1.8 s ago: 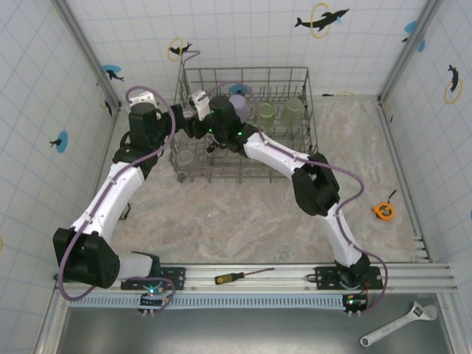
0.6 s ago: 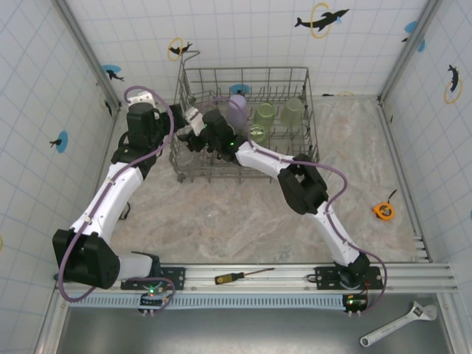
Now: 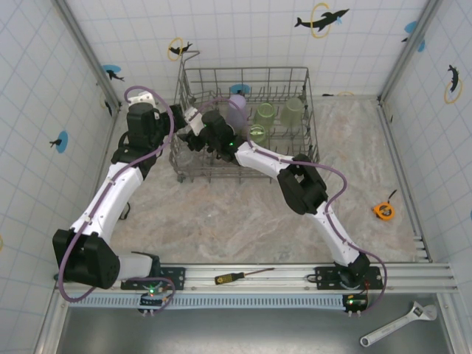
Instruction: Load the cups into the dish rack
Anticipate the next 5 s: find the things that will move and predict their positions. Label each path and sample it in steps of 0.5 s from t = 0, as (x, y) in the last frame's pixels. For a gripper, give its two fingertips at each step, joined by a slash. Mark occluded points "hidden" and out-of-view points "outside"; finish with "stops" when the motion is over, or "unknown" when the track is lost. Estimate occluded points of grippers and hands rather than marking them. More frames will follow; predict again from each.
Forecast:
robot's left gripper: (154, 115)/(179, 107) (155, 115)/(180, 107) (154, 115)/(180, 107) (153, 114)/(179, 106) (152, 116)/(177, 107) (145, 121)/(171, 111) (136, 126)/(163, 114) (126, 140)/(154, 129) (124, 156)/(151, 146) (123, 167)/(149, 158) (116, 171)/(142, 162)
robot's right gripper: (180, 135)/(191, 123) (180, 136)/(193, 123) (179, 139)/(196, 122) (183, 129)/(203, 111) (193, 123)/(215, 106) (218, 130)/(243, 115) (248, 146)/(275, 135) (259, 157)/(286, 147) (266, 160)/(293, 150) stops

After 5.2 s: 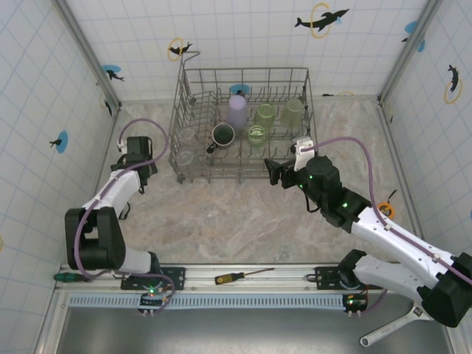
clear plastic cup: hidden hidden hidden hidden hidden hidden (129, 138) (127, 133) (125, 125) (132, 109) (159, 107)
robot's left gripper: (119, 172)/(143, 165) (118, 168)/(138, 161) (127, 165)/(137, 161) (131, 163)/(132, 163) (132, 155)/(133, 155) (133, 143)/(134, 142) (137, 141)/(138, 140) (133, 135)/(134, 135) (132, 127)/(133, 126) (136, 111)/(136, 110) (167, 108)/(167, 108)
robot's right gripper: (267, 160)/(294, 151) (267, 160)/(294, 151) (266, 160)/(293, 152) (267, 159)/(294, 151) (267, 159)/(294, 152) (259, 164)/(284, 156) (244, 158)/(270, 150) (230, 157)/(254, 148) (225, 157)/(250, 148) (225, 157)/(249, 149) (229, 145)/(251, 140)

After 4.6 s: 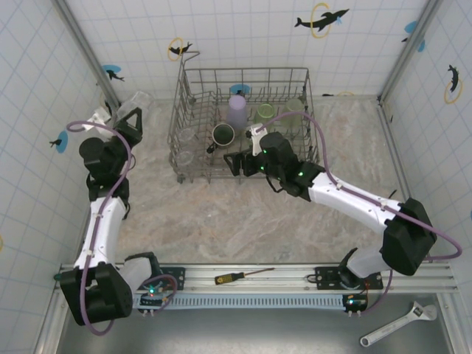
clear plastic cup: (135, 107) (165, 107) (195, 108) (211, 108) (220, 110) (224, 113) (225, 110) (223, 98) (213, 99) (202, 104) (199, 110)
robot's left gripper: (139, 110)/(139, 109) (174, 108)/(174, 108) (195, 110)/(195, 110) (209, 111)/(209, 111) (219, 115)/(219, 115) (221, 118)/(222, 118) (221, 117)/(225, 117) (209, 109)/(225, 110) (186, 102)/(209, 100) (152, 101)/(177, 92) (151, 118)/(176, 110)
robot's right gripper: (226, 156)/(249, 148) (232, 140)/(253, 138) (232, 122)/(245, 127) (226, 115)/(233, 124) (227, 104)/(231, 115) (229, 100)/(230, 109) (231, 97)/(232, 106) (229, 82)/(233, 90) (215, 83)/(226, 87) (194, 98)/(209, 93) (190, 106)/(204, 98)

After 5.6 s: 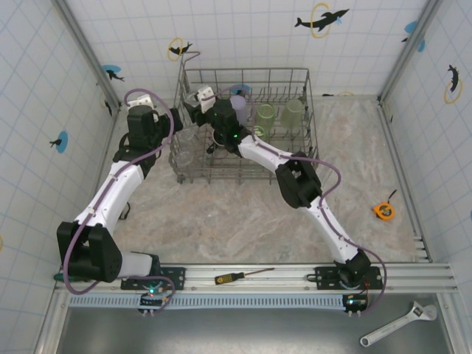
clear plastic cup: (195, 105) (193, 107) (197, 105) (197, 107) (197, 109) (199, 112) (200, 113) (199, 116) stops
robot's left gripper: (151, 119)/(176, 111) (150, 119)/(175, 111) (158, 121)/(177, 116) (173, 115)/(174, 115) (174, 115)/(175, 115) (176, 118)/(177, 118) (179, 121)/(180, 120) (179, 121)/(183, 120) (180, 124)/(196, 122) (178, 125)/(197, 122) (172, 125)/(197, 121)
robot's right gripper: (185, 102)/(200, 93) (183, 104)/(197, 94) (187, 103)/(200, 93) (188, 106)/(200, 95) (188, 109)/(201, 98) (190, 112)/(202, 101) (190, 112)/(202, 101) (189, 116)/(201, 104) (189, 117)/(203, 103) (188, 115)/(202, 101) (184, 115)/(200, 100)

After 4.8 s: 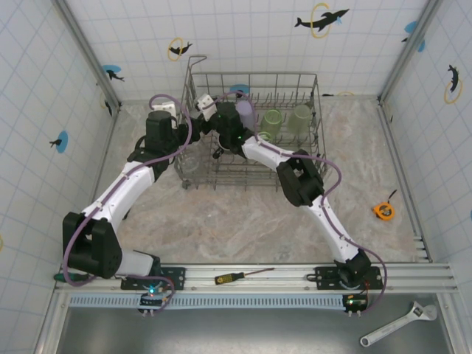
robot's right gripper: (186, 116)/(201, 101) (185, 114)/(201, 98) (195, 127)/(209, 109) (192, 121)/(207, 102) (193, 127)/(206, 109) (191, 125)/(201, 111) (190, 123)/(200, 110) (188, 119)/(200, 108) (189, 119)/(201, 108) (190, 119)/(202, 110) (188, 115)/(200, 106)

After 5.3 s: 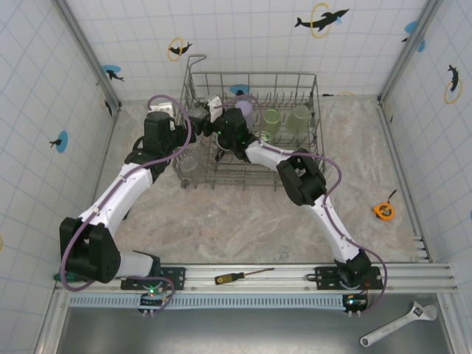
robot's left gripper: (165, 126)/(192, 123) (165, 126)/(192, 123) (165, 126)/(191, 123) (164, 127)/(190, 123) (164, 127)/(190, 123) (163, 126)/(190, 123) (163, 126)/(189, 122) (162, 127)/(189, 124) (162, 125)/(189, 121) (148, 115)/(175, 106) (124, 133)/(150, 118)
robot's right gripper: (187, 116)/(201, 105) (186, 116)/(201, 105) (190, 118)/(206, 107) (197, 113)/(212, 103) (202, 111)/(218, 101) (205, 118)/(219, 107) (206, 120)/(218, 109) (195, 131)/(209, 117) (194, 125)/(212, 109) (224, 94)/(249, 81) (289, 110)/(318, 106)

